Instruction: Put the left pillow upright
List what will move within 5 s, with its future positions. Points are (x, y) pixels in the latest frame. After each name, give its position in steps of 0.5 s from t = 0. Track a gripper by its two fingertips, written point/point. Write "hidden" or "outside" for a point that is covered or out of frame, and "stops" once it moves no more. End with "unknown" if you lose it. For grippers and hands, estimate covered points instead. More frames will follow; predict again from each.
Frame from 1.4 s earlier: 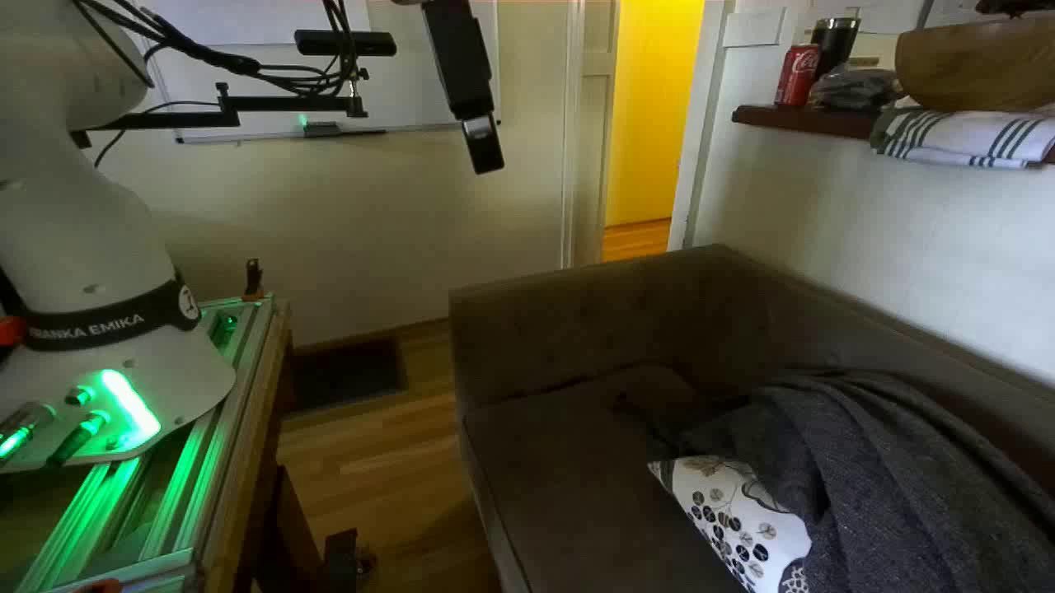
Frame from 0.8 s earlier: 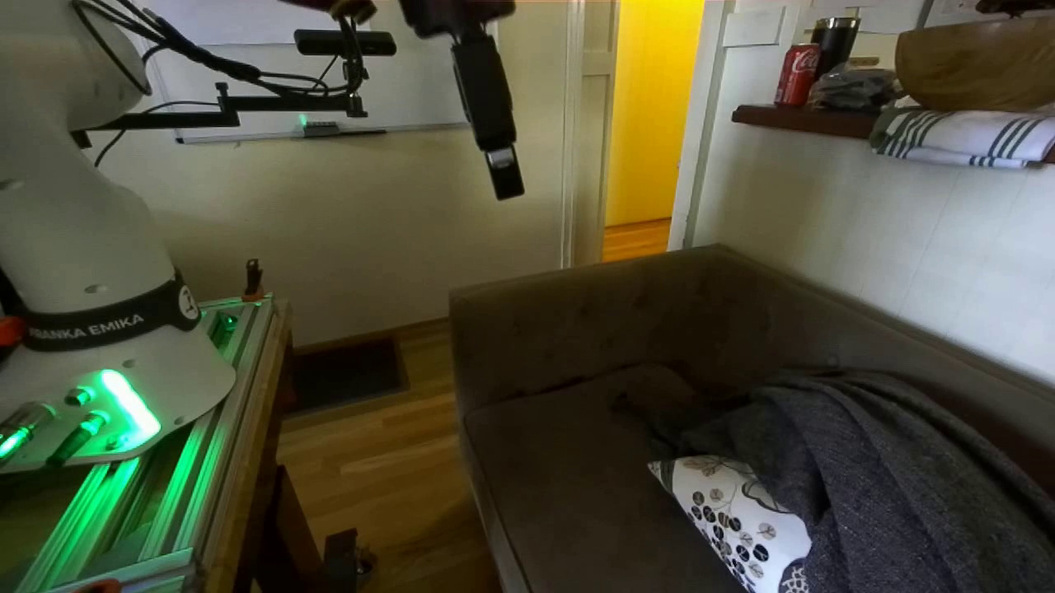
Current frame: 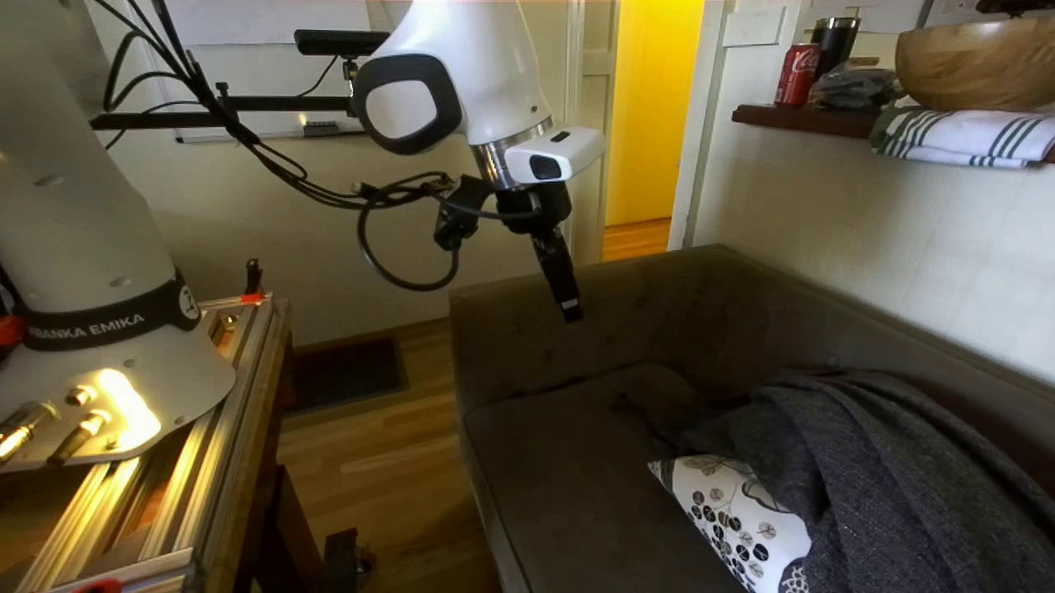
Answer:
gripper: (577, 318)/(564, 284) (618, 301)/(600, 266) (649, 407)/(625, 362) (635, 524)/(616, 470) (643, 521)/(624, 468) (657, 495)/(639, 447) (679, 490)/(663, 444) (691, 506)/(683, 459) (702, 512)/(701, 466) (706, 507)/(707, 472) (708, 498)/(709, 486)

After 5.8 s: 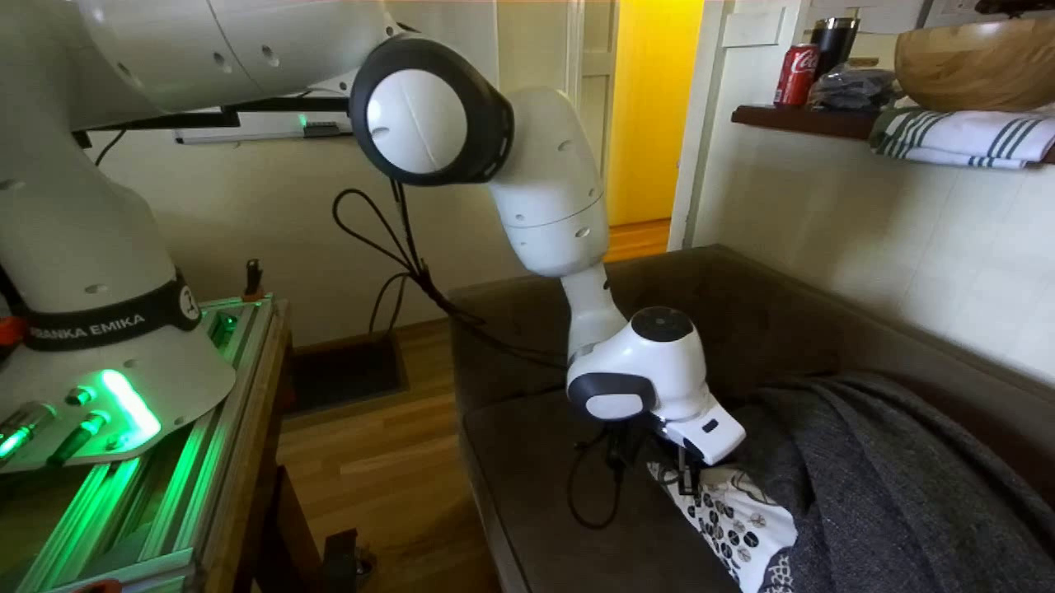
white leaf-patterned pillow: (801, 524) (806, 528) (801, 529) (766, 527) (719, 515) (731, 493) (776, 470) (746, 485) (721, 500) stops
dark grey blanket: (877, 484) (879, 483) (870, 479) (835, 478) (788, 472) (786, 465) (807, 464) (796, 476) (784, 482) stops
gripper: (694, 491)/(694, 486) (684, 488)/(684, 482) (664, 486)/(663, 480) (613, 482)/(613, 476) (550, 452)/(550, 447) (622, 370)/(623, 365) (731, 305)/(729, 301) (829, 239)/(824, 237) (858, 257)/(844, 254) (907, 379)/(860, 362) (682, 437)/(666, 394)

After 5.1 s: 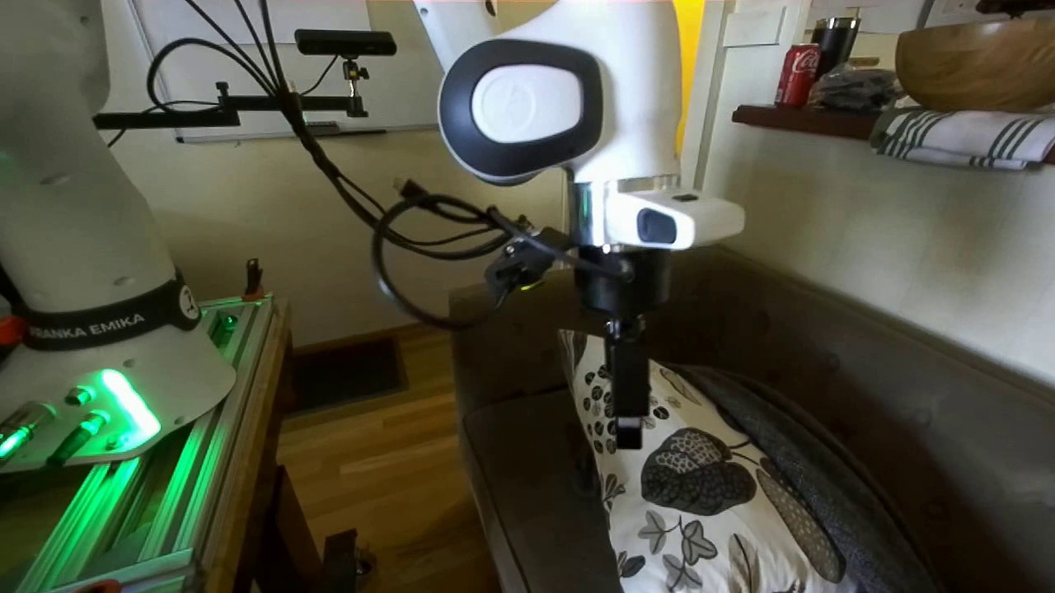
white leaf-patterned pillow: (722, 501) (722, 501) (722, 501) (722, 501) (722, 501) (722, 501) (722, 500) (726, 495) (733, 489) (740, 483) (751, 455)
gripper: (635, 444)/(627, 395) (547, 423)/(551, 372) (553, 419)/(556, 368) (620, 381)/(605, 333) (632, 446)/(614, 391) (652, 453)/(627, 400) (654, 452)/(632, 408) (648, 439)/(639, 421) (643, 432)/(642, 431) (681, 405)/(680, 404) (774, 314)/(772, 313)

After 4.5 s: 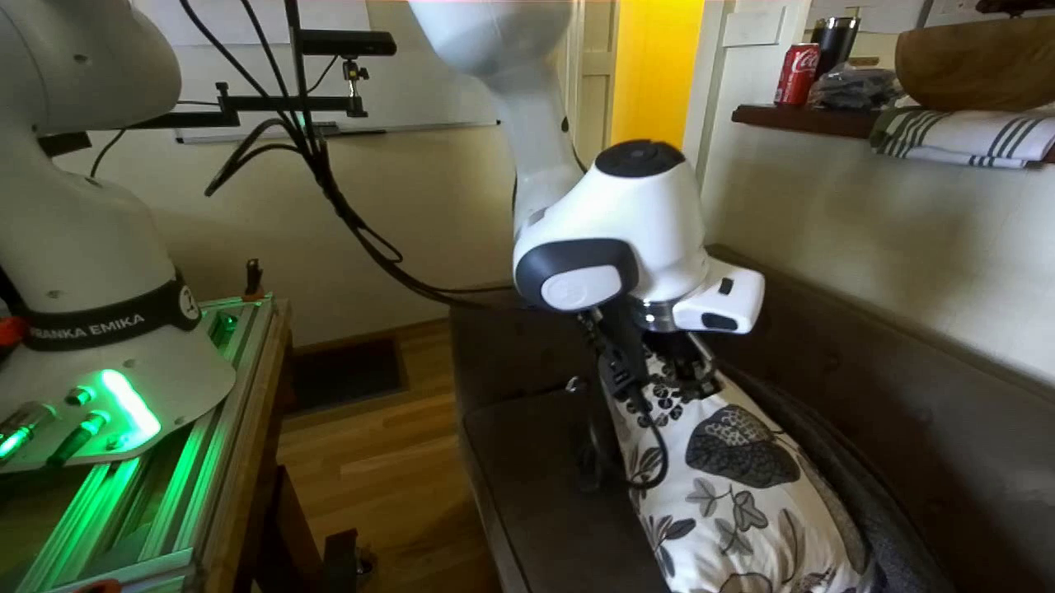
white leaf-patterned pillow: (740, 483) (752, 453) (758, 437) (764, 432) (780, 424) (799, 427) (809, 432) (826, 432) (839, 432) (841, 434) (852, 429)
dark grey blanket: (788, 486) (791, 486) (793, 486) (796, 486) (800, 485) (806, 484) (810, 484) (814, 484) stops
gripper: (689, 399)/(688, 397) (776, 312)/(775, 311) (773, 321)/(771, 320) (782, 323)/(780, 322) (811, 312)/(809, 312) (842, 308)/(840, 308) (844, 318)/(842, 318) (883, 319)/(881, 319) (891, 311)/(889, 312) (902, 308)/(900, 308) (901, 306)/(899, 306)

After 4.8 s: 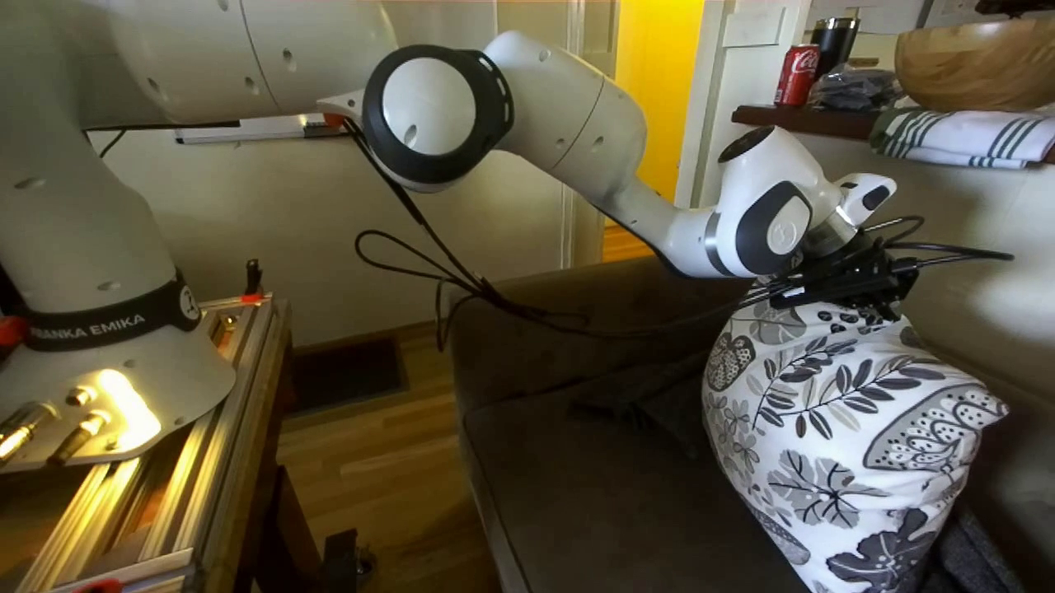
white leaf-patterned pillow: (842, 435) (866, 421) (904, 408) (924, 406) (908, 425) (903, 430) (900, 431) (883, 448) (851, 471) (815, 487) (794, 472)
gripper: (896, 314)/(894, 314) (915, 290)/(913, 290) (969, 256)/(967, 256) (972, 227)/(970, 227) (910, 281)/(908, 281) (946, 297)/(944, 298) (975, 300)/(973, 301) (940, 316)/(937, 317) (889, 337)/(886, 338) (825, 346)/(822, 347) (847, 372)/(844, 372)

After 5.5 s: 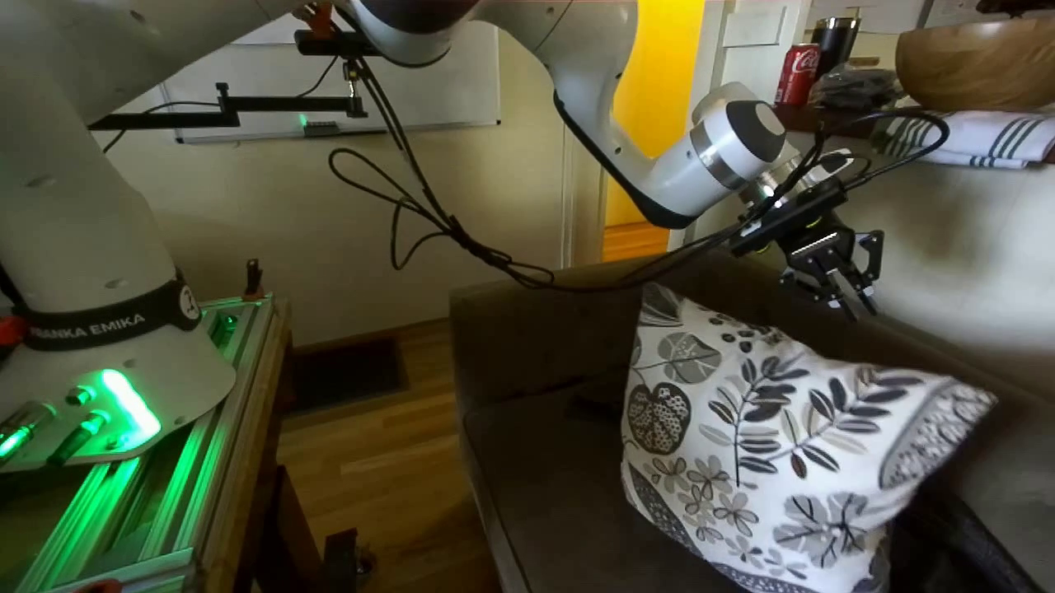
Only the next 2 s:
gripper: (876, 313)/(861, 318) (985, 207)/(926, 239) (1027, 204)/(939, 257) (907, 250)/(833, 273) (867, 293)/(797, 300)

